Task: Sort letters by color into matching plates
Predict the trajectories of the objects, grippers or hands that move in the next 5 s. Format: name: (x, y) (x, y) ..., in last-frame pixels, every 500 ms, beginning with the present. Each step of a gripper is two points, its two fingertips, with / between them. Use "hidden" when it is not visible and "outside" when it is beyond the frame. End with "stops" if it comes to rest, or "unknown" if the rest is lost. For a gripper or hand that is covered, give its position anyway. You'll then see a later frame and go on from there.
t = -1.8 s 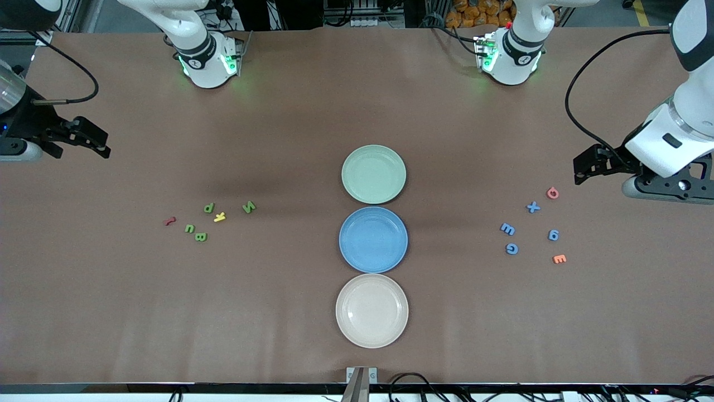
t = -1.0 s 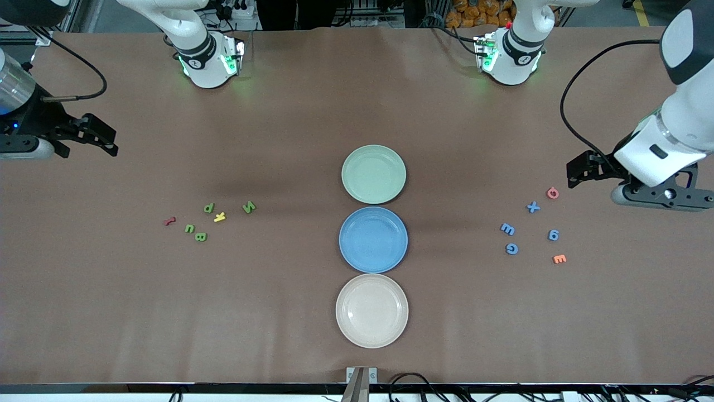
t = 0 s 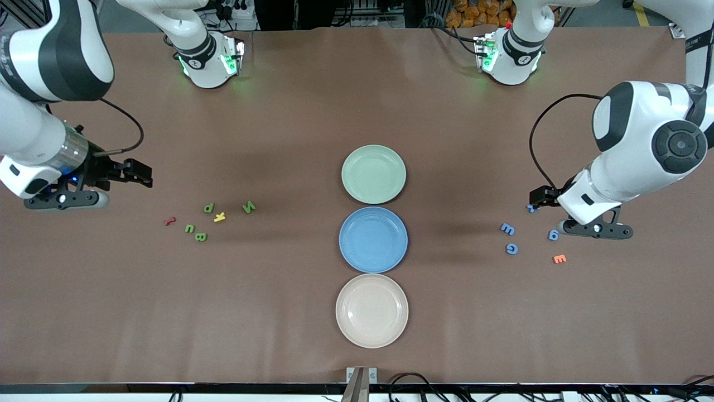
robot's left gripper: (535, 206)/(573, 210) (526, 217)/(562, 219) (507, 240)/(539, 239) (500, 253)/(531, 252) (495, 251)/(525, 252) (499, 250)/(528, 252) (504, 251)/(528, 252) (507, 252)/(518, 252) (507, 251)/(519, 251) (483, 246)/(495, 245) (444, 238)/(455, 236)
robot's right gripper: (111, 187)/(150, 184) (125, 205)/(160, 203) (152, 226)/(184, 225) (164, 234)/(194, 232) (176, 238)/(198, 237) (180, 241)/(200, 240) (187, 241)/(205, 240) (193, 240)/(209, 239) stops

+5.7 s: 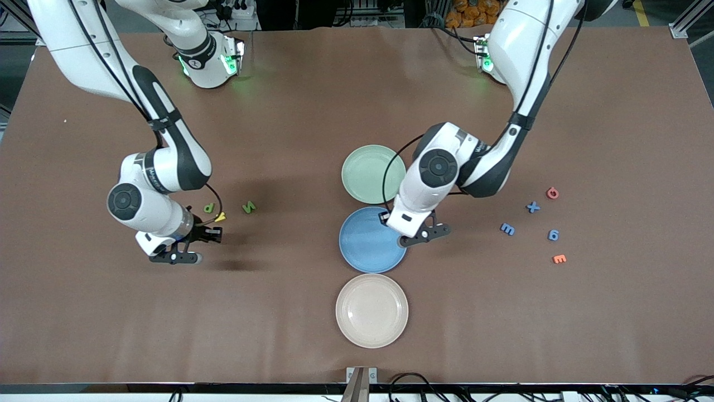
robot's left gripper: (391, 224)/(402, 221) (380, 225)/(391, 222) (377, 229)/(400, 221) (406, 240)/(436, 233) (441, 239)/(473, 236) (473, 230)/(504, 229) (495, 221)/(526, 220) (520, 210)/(550, 207) (523, 210)/(550, 202) (518, 207)/(544, 198) (518, 209)/(543, 200)
robot's right gripper: (209, 239)/(219, 240) (242, 233)/(253, 234) (268, 224)/(278, 227) (289, 215)/(299, 219) (325, 200)/(335, 204) (348, 188)/(357, 193) (352, 181)/(361, 187) (345, 175)/(366, 190) (323, 179)/(344, 194) (306, 188)/(327, 204) (278, 193)/(301, 209)

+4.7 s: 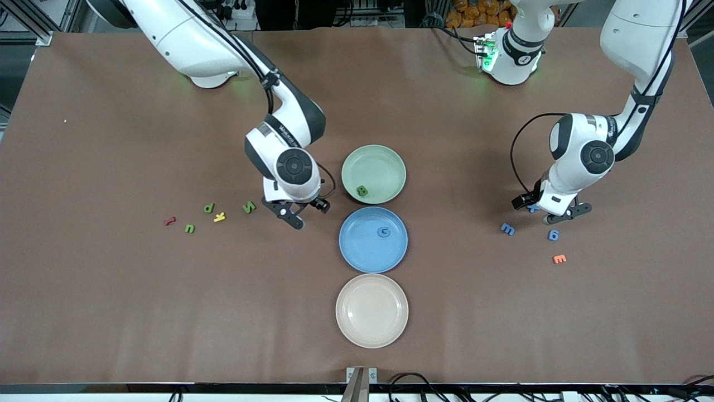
blue letter X: (533, 207) (533, 207) hidden (533, 207) (533, 207) (532, 208) (530, 211) (524, 214) (500, 224) (466, 225) (433, 226)
robot's left gripper: (517, 208)/(543, 199) (518, 211)/(543, 203) (528, 216)/(552, 206) (528, 218)/(551, 205) (523, 216)/(545, 203) (518, 215)/(538, 203) (523, 213)/(532, 207) (517, 215)/(527, 210) (497, 222)/(506, 217) (456, 221)/(465, 216) (420, 229)/(428, 223)
robot's right gripper: (297, 190)/(318, 206) (267, 194)/(289, 210) (240, 194)/(261, 212) (221, 195)/(241, 213) (214, 197)/(231, 214) (213, 202)/(228, 219) (225, 202)/(239, 218) (234, 203)/(247, 216) (240, 203)/(252, 214) stops

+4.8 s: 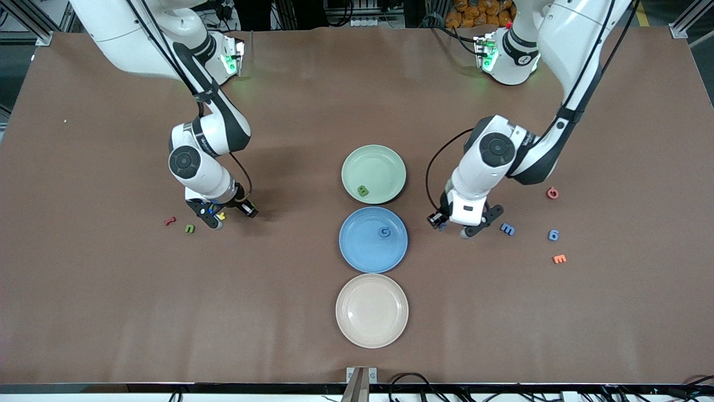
blue letter X: (442, 226) (414, 226) (386, 227) (386, 233) (392, 239) stops
robot's left gripper: (434, 226)/(442, 220) (385, 233)/(392, 225) (370, 236)/(381, 224) (371, 236)/(392, 218) (382, 231)/(408, 217) (401, 224)/(430, 215) (426, 226)/(457, 220) (464, 230)/(496, 227) (503, 231)/(535, 233) (524, 229)/(556, 236) (539, 229)/(570, 237)
robot's right gripper: (243, 203)/(254, 213) (244, 203)/(254, 212) (244, 203)/(254, 212) (246, 204)/(253, 211) (246, 205)/(253, 212) (247, 204)/(254, 211) (275, 197)/(281, 204) (316, 183)/(323, 191) (349, 171)/(354, 179) (352, 169)/(359, 181) (347, 170)/(357, 192)

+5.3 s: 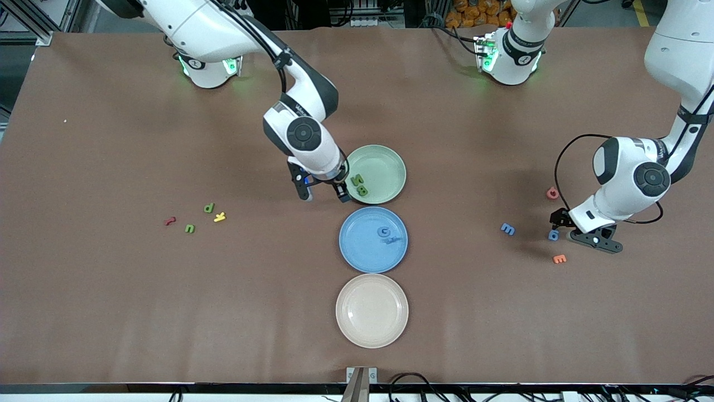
blue 6-shaped letter g: (553, 234) (553, 235) (555, 236) (554, 237) (545, 240) (536, 243) (518, 245) (492, 244) (460, 238) (423, 233) (398, 232)
robot's left gripper: (554, 228)/(584, 237) (544, 227)/(573, 237) (545, 229)/(568, 237) (554, 234)/(562, 237) (547, 236)/(555, 239) (532, 240)/(540, 242) (512, 240)/(521, 242) (487, 240)/(495, 240) (454, 234)/(462, 234) (415, 230)/(423, 228) (393, 228)/(401, 227)
robot's right gripper: (336, 172)/(346, 195) (302, 171)/(314, 194) (263, 169)/(279, 189) (229, 173)/(249, 190) (202, 179)/(225, 192) (183, 185)/(207, 196) (179, 194)/(203, 201) (186, 198)/(208, 201) (190, 201)/(208, 203) (194, 203)/(212, 205) (196, 205)/(213, 206)

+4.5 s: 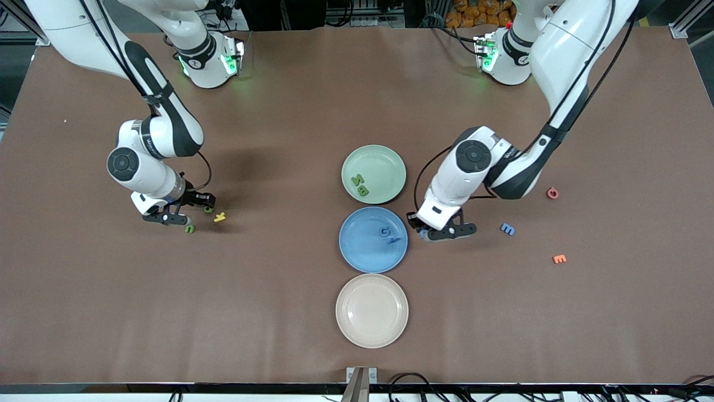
blue 6-shaped letter g: (424, 233) (399, 232) (389, 231) stops
robot's left gripper: (417, 230)/(425, 229) (394, 229)/(402, 227) (384, 230)/(397, 227) (394, 237)/(422, 229) (439, 244)/(465, 229) (476, 248)/(495, 226) (497, 243)/(513, 220) (497, 237)/(512, 215) (502, 239)/(518, 218) (500, 240)/(516, 219) (504, 237)/(511, 229)
robot's right gripper: (193, 203)/(211, 205) (196, 205)/(213, 206) (198, 205)/(213, 206) (200, 205)/(214, 206) (203, 206)/(210, 207) (201, 205)/(208, 206) (197, 206)/(205, 207) (212, 205)/(219, 207) (246, 198)/(253, 201) (272, 192)/(279, 196) (302, 182)/(309, 186)

